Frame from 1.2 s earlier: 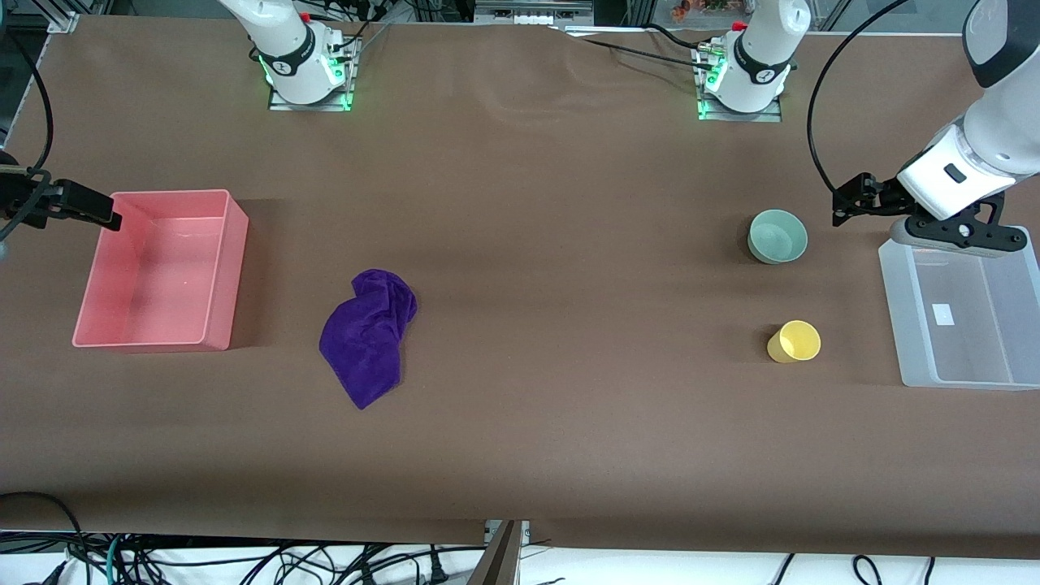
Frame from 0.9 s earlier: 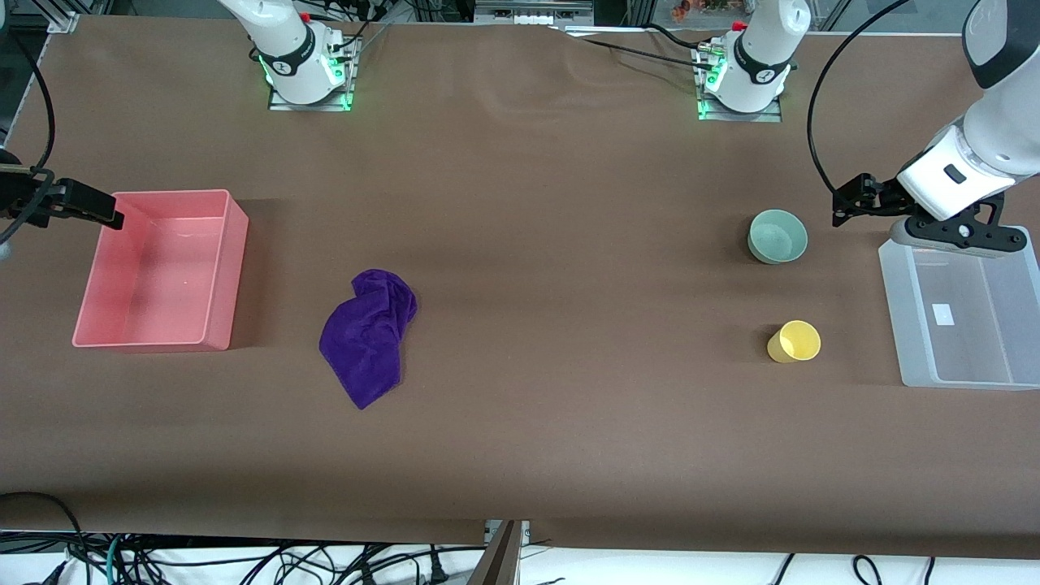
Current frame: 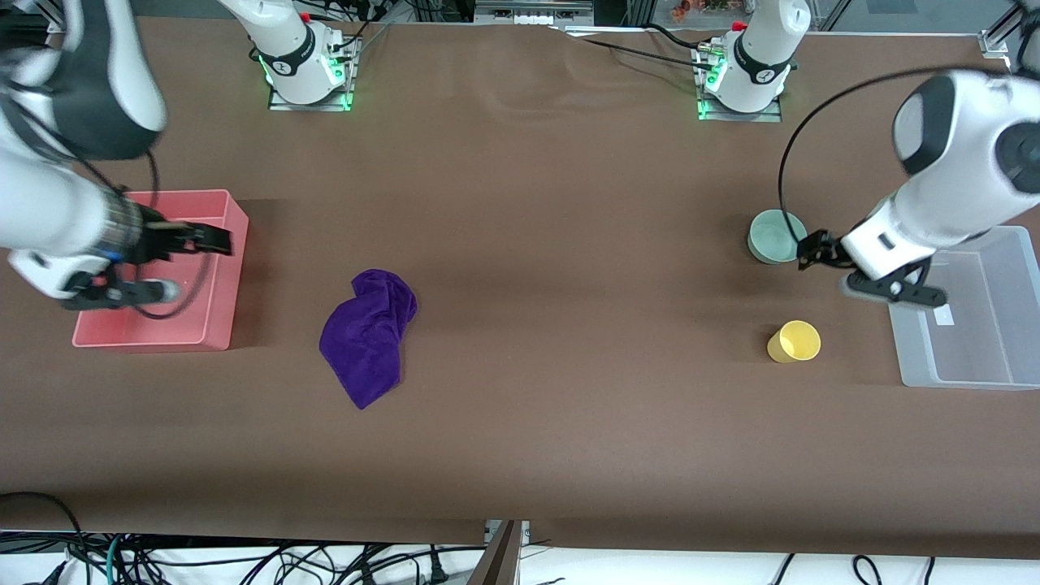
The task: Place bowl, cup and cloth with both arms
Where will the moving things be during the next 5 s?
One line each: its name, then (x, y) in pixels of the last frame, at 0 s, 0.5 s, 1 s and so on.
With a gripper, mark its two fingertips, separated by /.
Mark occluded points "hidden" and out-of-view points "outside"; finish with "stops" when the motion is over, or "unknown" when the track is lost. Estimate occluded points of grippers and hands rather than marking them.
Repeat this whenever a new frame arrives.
purple cloth: (367, 336) (367, 336) (367, 336) (368, 336) (363, 335) (299, 310) (150, 252) (137, 243) (173, 252) (180, 257) (180, 257)
green bowl: (777, 237) (777, 237) (777, 237) (778, 238) (797, 241) (881, 250) (952, 274) (960, 287) (953, 291) (952, 291) hidden
robot's left gripper: (802, 266)/(855, 278) (813, 305)/(858, 324) (788, 248)/(819, 273) (784, 250)/(794, 261) (806, 260)/(807, 261) (910, 277)/(912, 278) (993, 301)/(994, 302) (973, 300)/(987, 311) (997, 296)/outside (885, 319)/(929, 327) (810, 337)/(835, 338)
robot's right gripper: (172, 256)/(229, 251) (275, 285)/(321, 282) (341, 299)/(382, 297) (353, 309)/(388, 308) (365, 316)/(368, 316) (275, 290)/(277, 290) (74, 228)/(76, 227) (100, 222)/(102, 221) (102, 233)/(128, 223) outside/(60, 228) outside/(39, 219)

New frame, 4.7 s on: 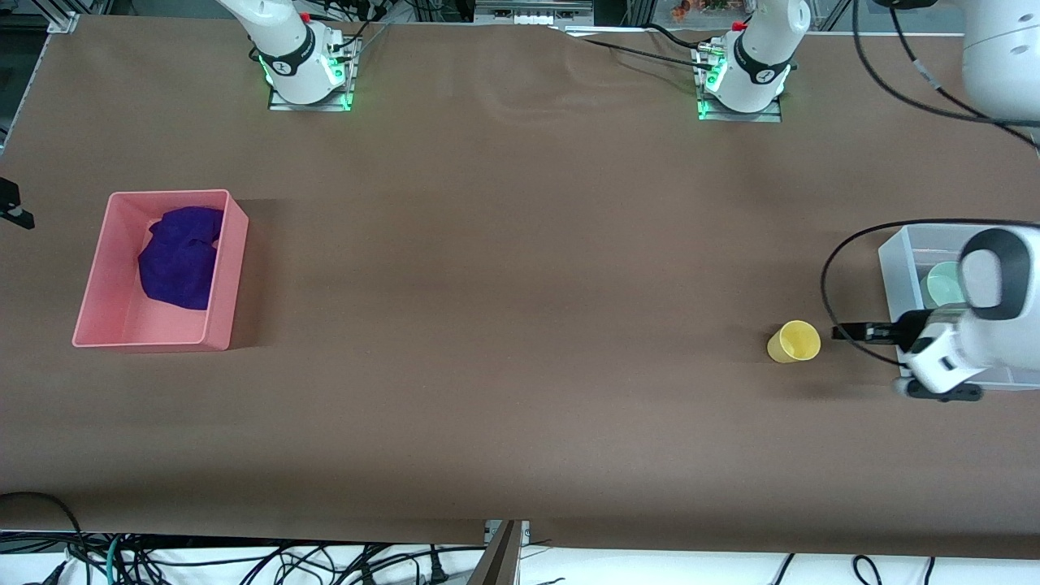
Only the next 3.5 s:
yellow cup: (795, 341) (795, 340) (850, 337) (965, 300) (989, 275) (979, 283) (969, 291) (965, 294)
robot's left gripper: (835, 332)/(877, 335) (808, 335)/(818, 336) (858, 343)/(860, 343) (1007, 295)/(1009, 295) (1003, 279)/(1006, 280) (1006, 299)/outside (948, 303)/(1009, 324) (890, 261)/(959, 276)
robot's right gripper: outside/(28, 224) (17, 228)/(87, 217) (26, 222)/(99, 214) stops

